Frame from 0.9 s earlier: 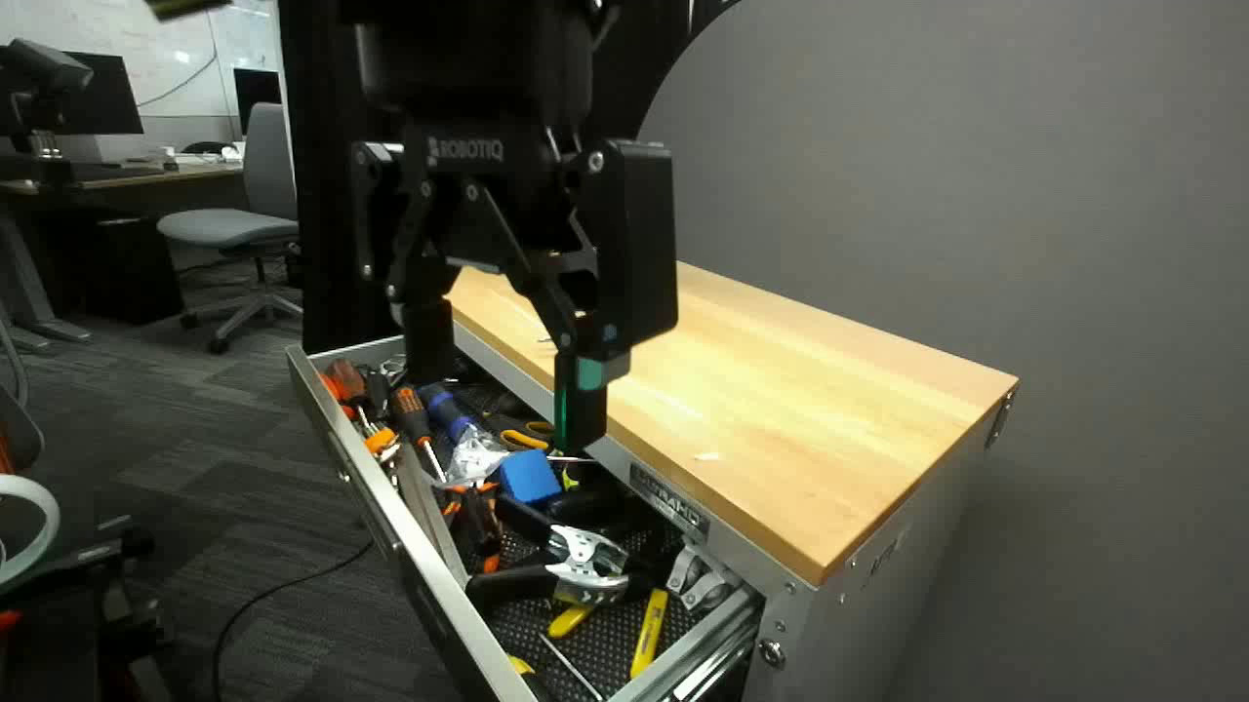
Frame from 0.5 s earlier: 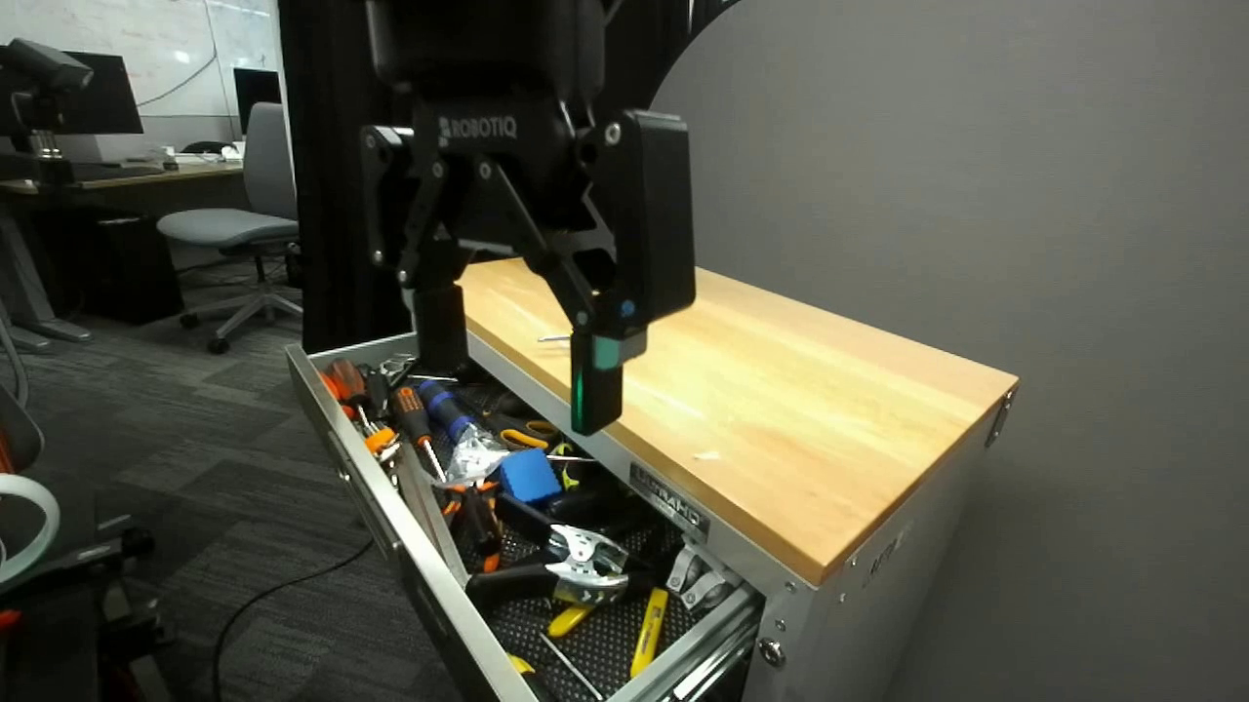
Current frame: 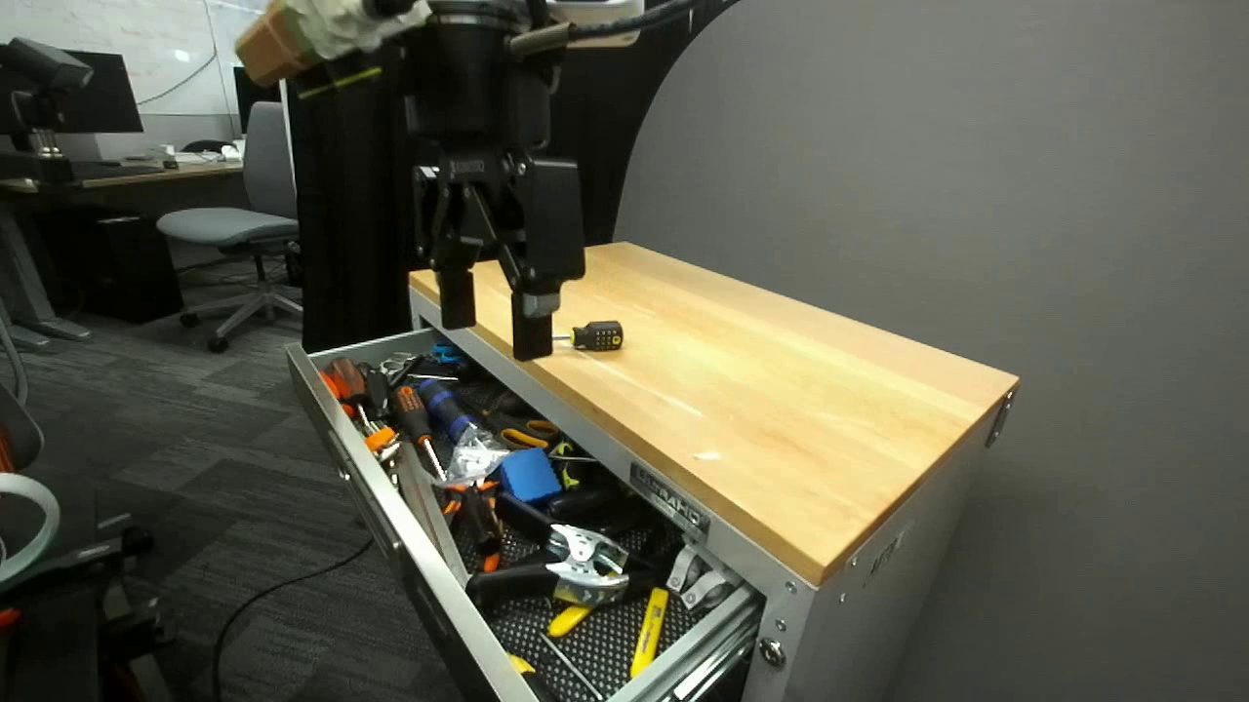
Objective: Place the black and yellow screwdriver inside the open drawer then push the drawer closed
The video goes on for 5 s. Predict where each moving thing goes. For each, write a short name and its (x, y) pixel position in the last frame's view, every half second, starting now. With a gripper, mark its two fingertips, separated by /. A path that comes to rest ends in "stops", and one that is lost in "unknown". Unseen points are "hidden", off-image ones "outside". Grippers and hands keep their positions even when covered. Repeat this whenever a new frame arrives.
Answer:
black and yellow screwdriver: (589, 337) (589, 337) (589, 337) (590, 337) (602, 335) (611, 335) (617, 338) (608, 397) (590, 492) (572, 588) (564, 675)
gripper: (536, 358)/(465, 332) (548, 323)/(506, 299) (566, 339)/(540, 306) (573, 334)/(553, 301) (592, 343)/(578, 320) (612, 346)/(607, 338) (623, 362)/(614, 344) (631, 365)/(627, 355) (636, 386)/(633, 376) (574, 485)/(571, 475) (514, 559)/(503, 534)

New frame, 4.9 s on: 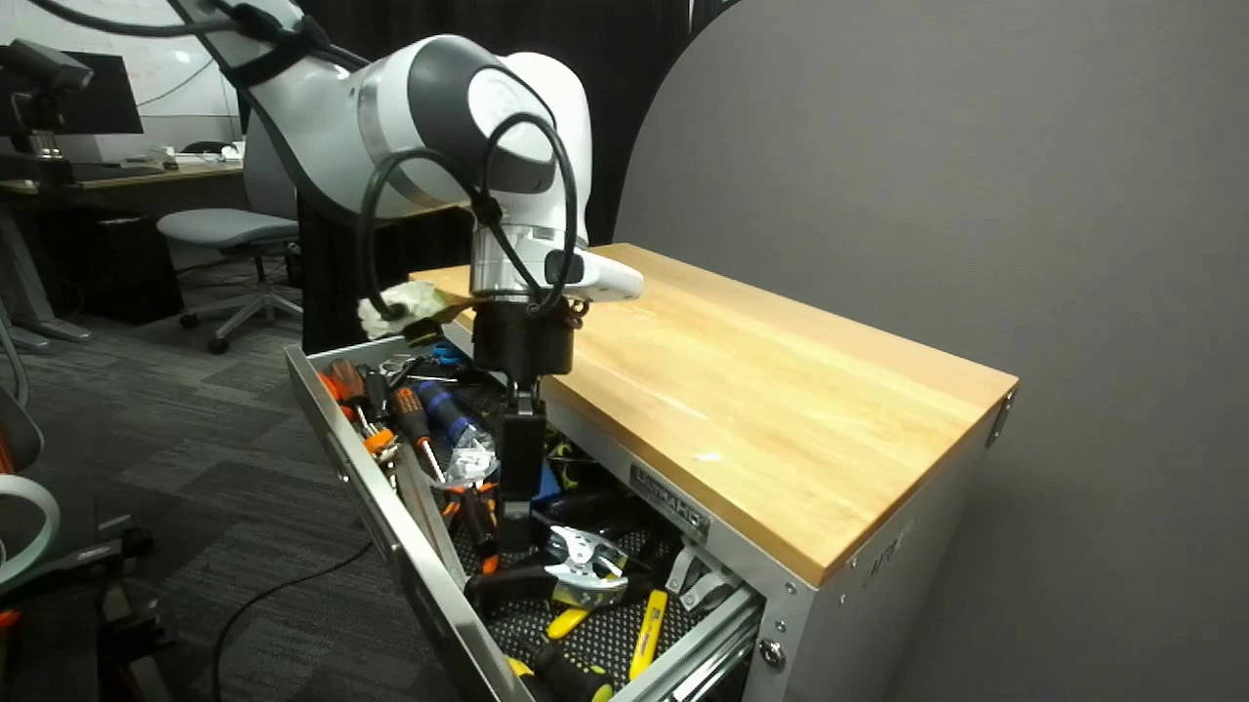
black and yellow screwdriver: (564, 675) (564, 675) (564, 675) (604, 646) (644, 618) (681, 591) hidden hidden hidden hidden hidden
metal tool drawer: (498, 526) (498, 526) (498, 526) (520, 523) (542, 519) (563, 514) (580, 509) (596, 503) (599, 502) stops
gripper: (518, 551)/(515, 532) (517, 623)/(469, 567) outside/(329, 679) outside/(393, 669) (451, 621)/(451, 621) (531, 565)/(531, 564) (579, 535)/(580, 534) (586, 529)/(586, 528) (589, 506)/(589, 506) (582, 484)/(581, 482) (543, 425)/(523, 399)

